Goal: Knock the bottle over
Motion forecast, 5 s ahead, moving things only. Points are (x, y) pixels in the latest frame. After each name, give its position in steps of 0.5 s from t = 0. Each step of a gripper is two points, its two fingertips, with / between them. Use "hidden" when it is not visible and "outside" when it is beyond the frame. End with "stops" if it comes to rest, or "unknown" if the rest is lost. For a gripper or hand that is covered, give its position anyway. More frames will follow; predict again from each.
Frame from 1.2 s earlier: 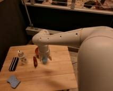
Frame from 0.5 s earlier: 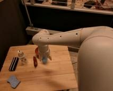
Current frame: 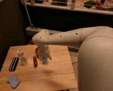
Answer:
robot's right gripper: (40, 60)/(51, 59) (40, 60)/(51, 59) (40, 60)/(51, 59) (40, 60)/(51, 59) (34, 60)/(45, 57) (26, 63)/(33, 59) (22, 65)/(23, 64) (14, 64)/(15, 63) (15, 63)/(15, 62) (15, 62)/(16, 61) (17, 56)/(17, 55)

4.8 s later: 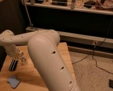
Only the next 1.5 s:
clear plastic bottle: (22, 57) hidden hidden (31, 52)
robot's right gripper: (16, 60)/(17, 59) (16, 49)/(17, 48) (11, 51)/(12, 50) (13, 55)/(15, 54)

